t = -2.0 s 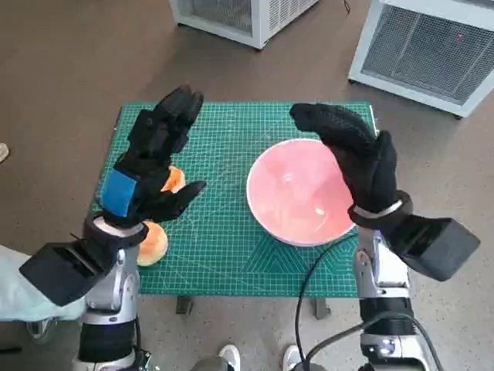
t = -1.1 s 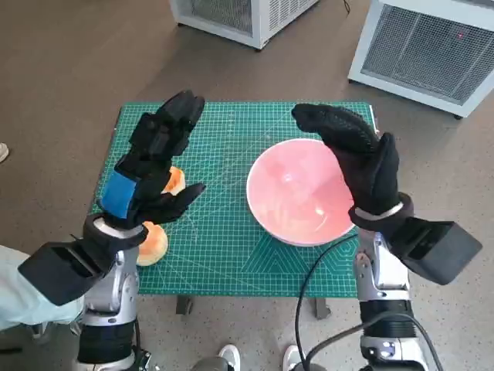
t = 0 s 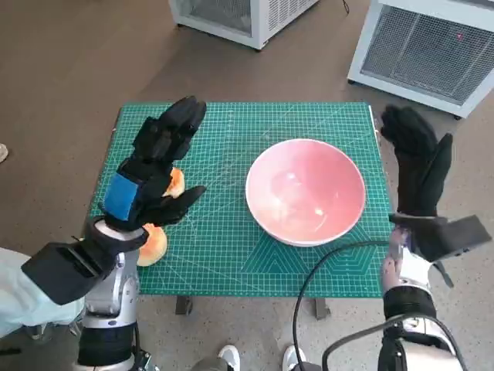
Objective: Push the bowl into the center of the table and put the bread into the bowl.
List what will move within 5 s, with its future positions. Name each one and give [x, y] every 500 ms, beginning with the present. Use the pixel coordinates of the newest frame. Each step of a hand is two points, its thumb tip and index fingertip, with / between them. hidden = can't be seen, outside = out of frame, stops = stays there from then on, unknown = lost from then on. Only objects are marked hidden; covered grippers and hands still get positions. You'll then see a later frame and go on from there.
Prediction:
pink bowl: [306, 192] [306, 192] [306, 192] [286, 190] [265, 187] [256, 188] stops
hand on the left: [204, 189]/[203, 104] [203, 188]/[201, 106] [201, 187]/[198, 105] [192, 190]/[188, 108] [183, 194]/[178, 111] [179, 196]/[171, 115] [178, 196]/[170, 115] [182, 189]/[175, 110] [189, 180]/[184, 96] [201, 179]/[199, 89] [193, 181]/[192, 93]
hand on the right: [449, 135]/[387, 109] [427, 148]/[388, 135] [413, 159]/[379, 148] [390, 147]/[355, 137] [369, 136]/[334, 127] [360, 132]/[323, 125] [358, 124]/[321, 117] [370, 101]/[325, 88] [378, 110]/[309, 85] [385, 139]/[303, 106] [385, 144]/[302, 111]

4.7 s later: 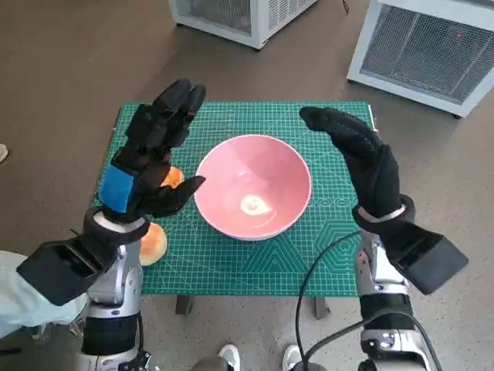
oblong striped bread: [158, 181] [158, 181] [158, 181] [158, 181] hidden hidden hidden hidden [161, 167] [172, 136] [204, 137]
hand on the left: [204, 179]/[202, 88] [186, 182]/[185, 96] [169, 185]/[168, 104] [151, 189]/[151, 112] [155, 195]/[158, 128] [158, 202]/[165, 144] [160, 205]/[171, 156] [159, 194]/[173, 151] [158, 184]/[174, 145] [164, 155]/[186, 112] [191, 156]/[220, 111]

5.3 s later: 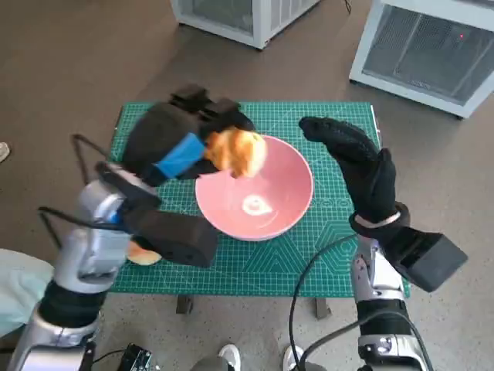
oblong striped bread: [234, 151] [255, 171] [255, 181] [254, 190] [253, 200] stops
hand on the left: [216, 168]/[252, 126] [240, 187]/[276, 148] [215, 200]/[251, 145] [189, 212]/[227, 142] [164, 225]/[202, 139] [154, 243]/[189, 162] [144, 261]/[175, 185] [140, 264]/[175, 205] [142, 262]/[172, 226] [142, 261]/[169, 233] [142, 255]/[168, 227]

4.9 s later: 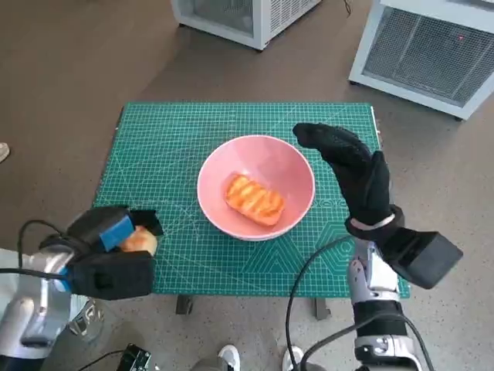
round bread bun: [134, 243] [174, 213] [213, 182] [246, 162] [253, 179] [255, 179] [265, 175] stops
hand on the left: [135, 261]/[161, 233] [171, 231]/[200, 204] [207, 201]/[240, 174] [238, 181]/[274, 155] [247, 197]/[282, 174] [246, 199]/[286, 161] [243, 196]/[279, 144] [221, 189]/[233, 124] [199, 181]/[187, 103] [193, 188]/[183, 104] [192, 195]/[183, 107]
hand on the right: [378, 152]/[296, 128] [380, 151]/[297, 128] [381, 151]/[298, 127] [383, 151]/[300, 127] [386, 153]/[302, 128] [387, 155]/[303, 129] [387, 154]/[304, 128] [392, 151]/[308, 123] [397, 147]/[311, 117] [397, 151]/[312, 117] [387, 153]/[304, 118]

